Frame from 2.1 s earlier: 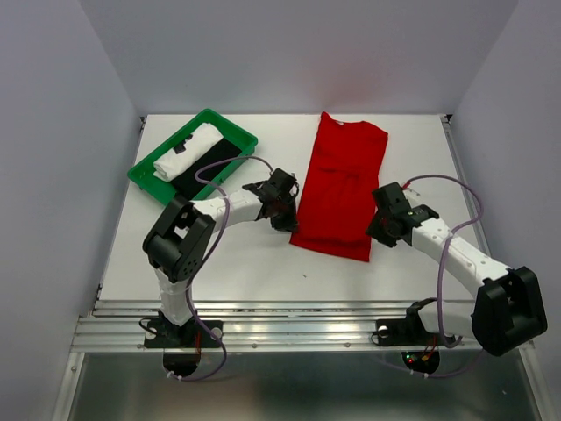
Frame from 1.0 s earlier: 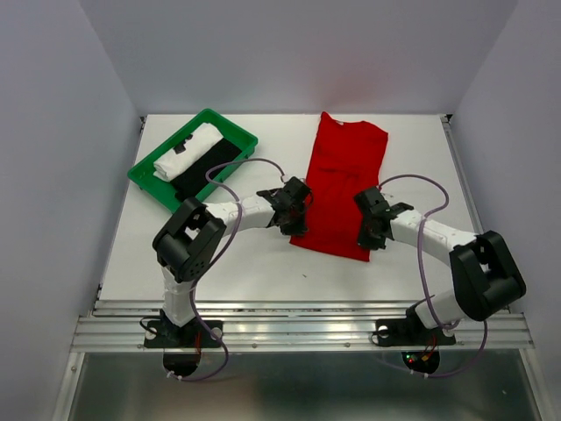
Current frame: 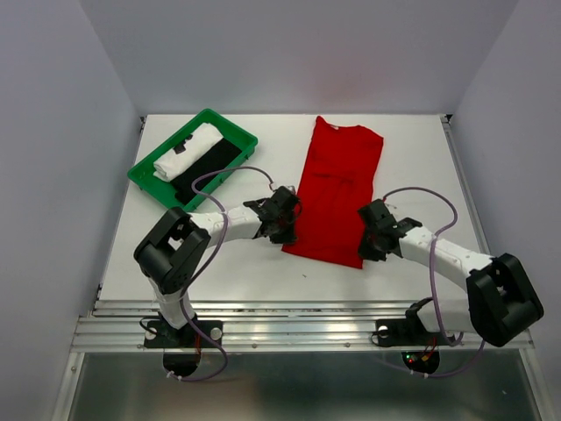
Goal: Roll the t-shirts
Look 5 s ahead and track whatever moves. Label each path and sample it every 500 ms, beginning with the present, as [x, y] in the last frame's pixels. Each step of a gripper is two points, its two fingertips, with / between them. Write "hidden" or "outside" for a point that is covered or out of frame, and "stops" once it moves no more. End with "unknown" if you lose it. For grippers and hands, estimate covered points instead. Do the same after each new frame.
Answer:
red t-shirt: [335, 194] [335, 194] [335, 194] [335, 194] [336, 194] [336, 190] [336, 187] [336, 184] stops
robot's left gripper: [293, 242]/[293, 242] [281, 239]/[292, 238] [276, 251]/[285, 249] [283, 250]/[288, 249] [287, 250]/[287, 250] [287, 245]/[287, 245] [290, 231]/[290, 231] [291, 220]/[291, 220] [294, 213]/[294, 213] [288, 203]/[299, 202] [291, 197]/[291, 197]
robot's right gripper: [361, 255]/[362, 256] [356, 258]/[367, 264] [355, 265]/[362, 271] [358, 266]/[361, 267] [362, 266]/[362, 266] [365, 254]/[365, 254] [367, 248]/[367, 248] [367, 238]/[367, 238] [367, 233]/[367, 233] [363, 225]/[374, 230] [368, 222]/[368, 222]

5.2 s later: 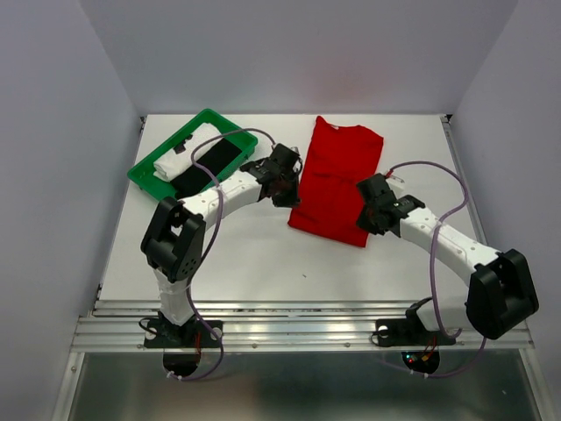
red t-shirt: [335, 182] [335, 182] [336, 178] [335, 179] [335, 179] [335, 177] [334, 179] [331, 183] [323, 198] stops
robot's left gripper: [298, 206]/[298, 206] [302, 211]/[302, 211] [294, 208]/[294, 208] [305, 206]/[305, 206] [302, 209]/[302, 209] [299, 209]/[299, 209] [297, 209]/[297, 209] [293, 220]/[293, 220] [281, 247]/[281, 247] [263, 251]/[281, 250] [270, 256]/[280, 254]
robot's right gripper: [363, 225]/[363, 225] [361, 232]/[361, 232] [359, 221]/[359, 221] [360, 218]/[360, 218] [354, 213]/[354, 213] [334, 217]/[334, 217] [347, 213]/[347, 213] [355, 231]/[355, 231] [358, 258]/[359, 258] [357, 260]/[368, 268] [350, 261]/[357, 267]

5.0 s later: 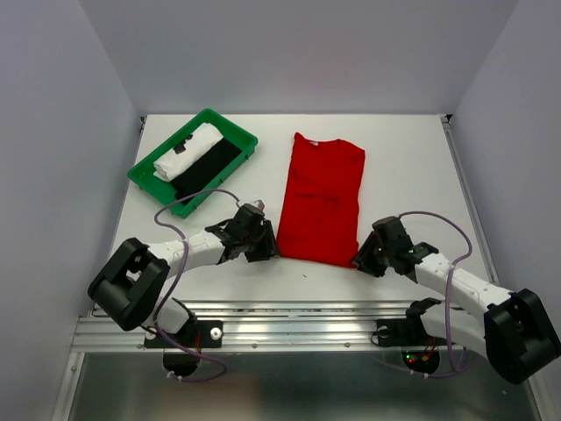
red t-shirt: [322, 202] [322, 202] [322, 199] [323, 195] [323, 190] [323, 185] [323, 184] stops
robot's left gripper: [270, 256]/[280, 254] [280, 254]/[280, 254] [281, 245]/[281, 245] [279, 234]/[279, 234] [281, 217]/[281, 217] [284, 206]/[284, 206] [278, 194]/[291, 192] [288, 193]/[288, 193] [294, 209]/[294, 209] [287, 199]/[287, 199] [300, 202]/[300, 202]
robot's right gripper: [350, 261]/[357, 267] [353, 265]/[353, 265] [354, 252]/[354, 252] [355, 242]/[355, 242] [353, 230]/[353, 230] [355, 221]/[355, 221] [356, 209]/[368, 215] [355, 211]/[355, 211] [350, 220]/[350, 220] [348, 210]/[348, 210] [334, 203]/[334, 203]

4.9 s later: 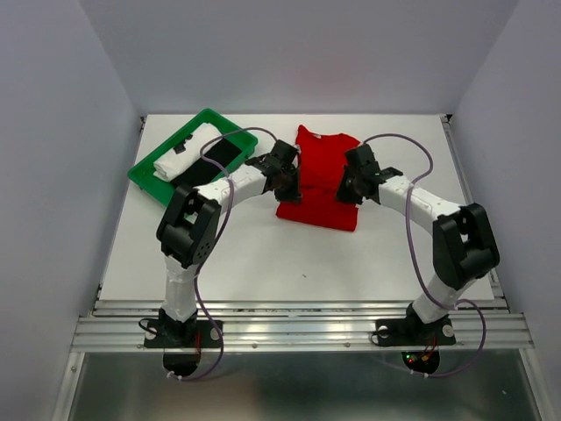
red t-shirt: [323, 180] [323, 181] [323, 182] [323, 182] [324, 185] [332, 205] [333, 209] stops
robot's left gripper: [300, 201]/[300, 201] [294, 205]/[294, 205] [299, 214]/[299, 214] [294, 211]/[294, 211] [293, 208]/[293, 208] [286, 203]/[286, 203] [270, 178]/[270, 178] [246, 215]/[247, 214] [244, 222]/[258, 216] [254, 232]/[272, 225] [266, 233]/[282, 225]
robot's right gripper: [336, 199]/[336, 199] [335, 206]/[335, 206] [319, 220]/[319, 220] [344, 195]/[344, 195] [349, 201]/[349, 201] [342, 235]/[342, 235] [321, 228]/[328, 227] [304, 251]/[317, 244] [299, 254]/[305, 250] stops

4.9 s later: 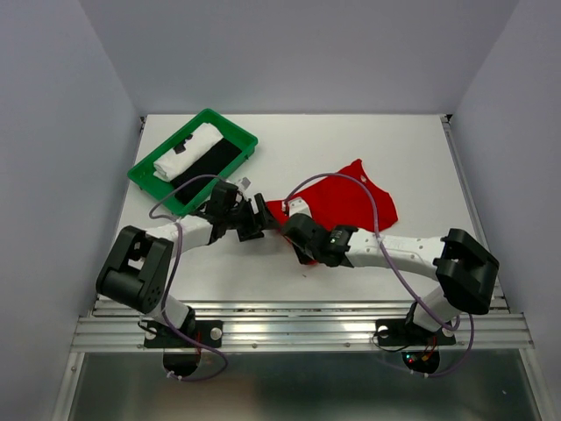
robot's left gripper: [264, 234]/[280, 226] [277, 229]/[287, 223] [283, 229]/[283, 229] [281, 227]/[281, 227] [281, 226]/[281, 226] [279, 227]/[279, 227] [279, 228]/[279, 228] [279, 228]/[279, 228] [279, 228]/[279, 228] [270, 228]/[285, 219] [260, 216]/[277, 208]
robot's right gripper: [300, 249]/[300, 249] [302, 253]/[302, 253] [297, 257]/[319, 245] [296, 255]/[321, 241] [280, 261]/[304, 245] [291, 260]/[309, 249] [294, 255]/[309, 247] [299, 254]/[315, 247] [306, 254]/[307, 253] [299, 256]/[301, 255] [295, 253]/[297, 253]

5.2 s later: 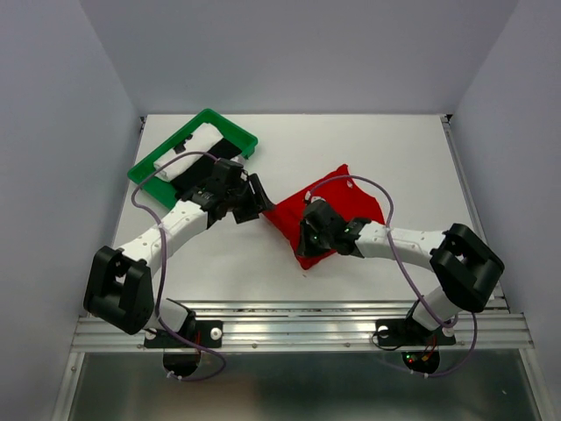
red t-shirt: [325, 216] [326, 217] [327, 216] [328, 216] [328, 215] [328, 213] [328, 214] [326, 222] [323, 232] stops
robot's left gripper: [259, 215]/[274, 208] [275, 218]/[275, 218] [288, 209]/[288, 209] [290, 210]/[290, 210] [289, 211]/[289, 211] [289, 207]/[289, 207] [286, 207]/[286, 207] [274, 204]/[274, 204] [259, 189]/[259, 189] [246, 207]/[247, 206] [243, 229]/[260, 224]
robot's right gripper: [296, 254]/[297, 254] [299, 256]/[300, 257] [303, 256]/[307, 256] [316, 239]/[330, 240] [318, 250]/[318, 250] [327, 237]/[327, 237] [325, 244]/[325, 244] [316, 260]/[316, 260] [296, 249]/[312, 243] [294, 280]/[310, 268] [306, 271]/[306, 271]

